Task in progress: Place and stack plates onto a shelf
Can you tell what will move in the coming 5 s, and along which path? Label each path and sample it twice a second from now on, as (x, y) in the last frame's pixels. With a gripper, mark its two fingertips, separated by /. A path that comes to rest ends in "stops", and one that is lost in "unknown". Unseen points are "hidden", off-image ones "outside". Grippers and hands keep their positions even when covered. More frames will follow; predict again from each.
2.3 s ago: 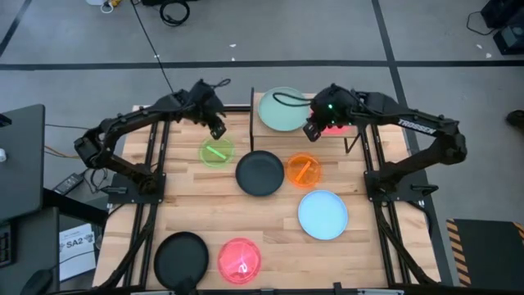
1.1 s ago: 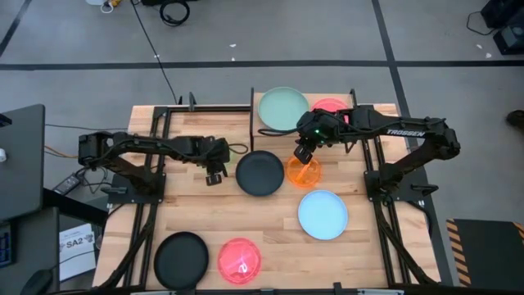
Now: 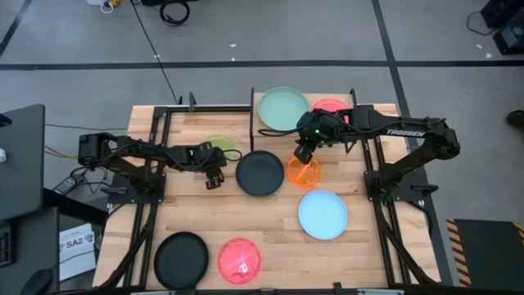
translucent green plate: (218, 151) (218, 151) (218, 151) (217, 149) (216, 147) (213, 139) (210, 119) (218, 108) (228, 100) (238, 92) (240, 90)
robot's left gripper: (220, 164)/(221, 169) (219, 163)/(220, 169) (219, 165)/(220, 168) (219, 165)/(219, 165) (219, 162)/(219, 163) (218, 153)/(218, 153) (215, 134)/(215, 134) (221, 124)/(221, 124) (234, 118)/(234, 118) (242, 113)/(242, 113) (243, 114)/(243, 114)
robot's right gripper: (296, 142)/(299, 137) (296, 142)/(299, 137) (296, 142)/(299, 136) (296, 142)/(299, 136) (294, 141)/(297, 135) (290, 139)/(294, 134) (288, 138)/(292, 132) (277, 112)/(282, 108) (275, 96)/(279, 93) (275, 93)/(279, 90) (263, 92)/(267, 90)

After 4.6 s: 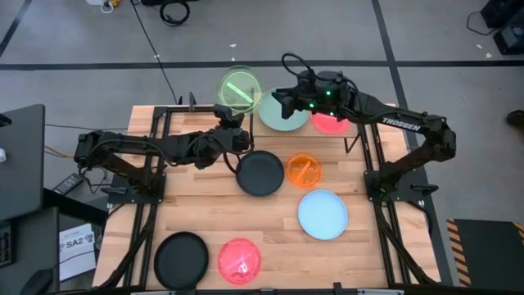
translucent green plate: (240, 90) (240, 90) (241, 90) (241, 92) (241, 92) (249, 85) (267, 73) (305, 79) (332, 98) (332, 106) (331, 113)
robot's right gripper: (272, 93)/(276, 90) (263, 93)/(267, 90) (260, 93)/(264, 90) (261, 92)/(262, 91) (262, 92)/(262, 92) (268, 82)/(268, 82) (287, 71)/(287, 71) (325, 77)/(325, 77) (351, 96)/(352, 96) (354, 103)/(355, 103) (350, 105)/(350, 105)

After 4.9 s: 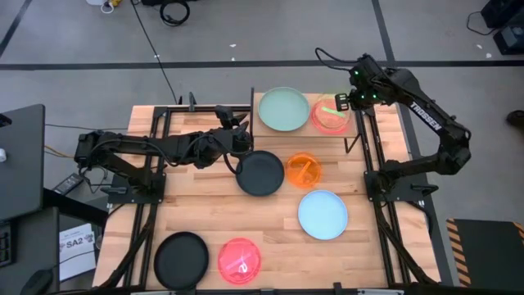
robot's left gripper: (246, 114)/(248, 120) (246, 114)/(248, 120) (246, 114)/(248, 120) (246, 114)/(248, 120) (243, 119)/(246, 126) (250, 149)/(250, 157) (249, 166)/(247, 174) (250, 177)/(248, 183) (246, 186)/(243, 192) stops

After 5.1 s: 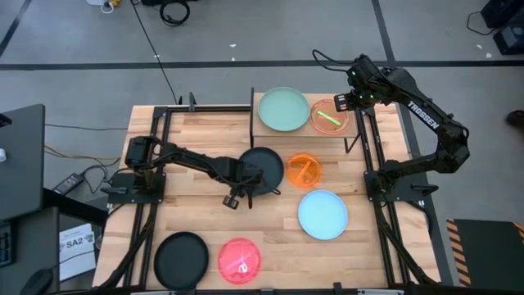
dark grey plate: (260, 171) (260, 168) (264, 164) (272, 157) (277, 142) (277, 119) (283, 109) (283, 106) (283, 104) (285, 108) (284, 108)
robot's left gripper: (246, 187)/(245, 190) (247, 187)/(247, 188) (249, 183)/(249, 183) (257, 179)/(257, 180) (262, 165)/(262, 165) (263, 140)/(263, 141) (269, 131)/(269, 131) (269, 127)/(269, 127) (270, 123)/(269, 125) (270, 122)/(269, 125) (270, 119)/(268, 126)
robot's right gripper: (347, 105)/(354, 104) (347, 105)/(354, 104) (341, 109)/(348, 107) (331, 119)/(338, 116) (323, 133)/(330, 129) (319, 144)/(325, 140) stops

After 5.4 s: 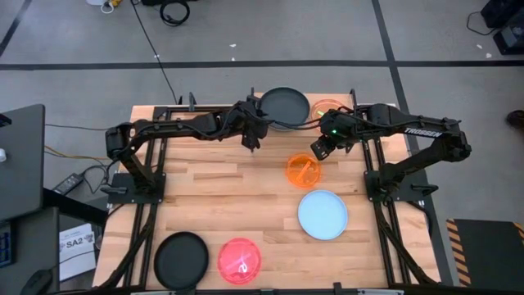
robot's left gripper: (267, 114)/(266, 123) (269, 118)/(268, 127) (255, 124)/(255, 133) (227, 149)/(227, 159) (227, 173)/(227, 182) stops
robot's right gripper: (318, 145)/(324, 141) (318, 145)/(324, 141) (320, 149)/(325, 144) (320, 152)/(325, 146) (328, 168)/(334, 163) (328, 175)/(334, 172) (323, 174)/(329, 172) (319, 172)/(324, 171) (317, 173)/(322, 171) (319, 172)/(320, 172) (316, 171)/(316, 171)

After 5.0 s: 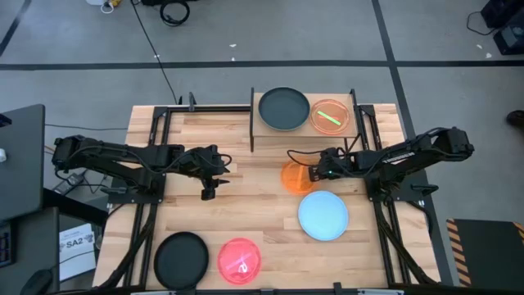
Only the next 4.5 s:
translucent orange plate: (299, 177) (287, 176) (277, 171) (274, 161) (273, 150) (306, 116) (329, 109) stops
robot's right gripper: (316, 171)/(316, 171) (304, 168)/(304, 168) (292, 164)/(292, 164) (285, 156)/(285, 156) (289, 137)/(290, 137) (323, 105)/(323, 105) (348, 97)/(348, 97) stops

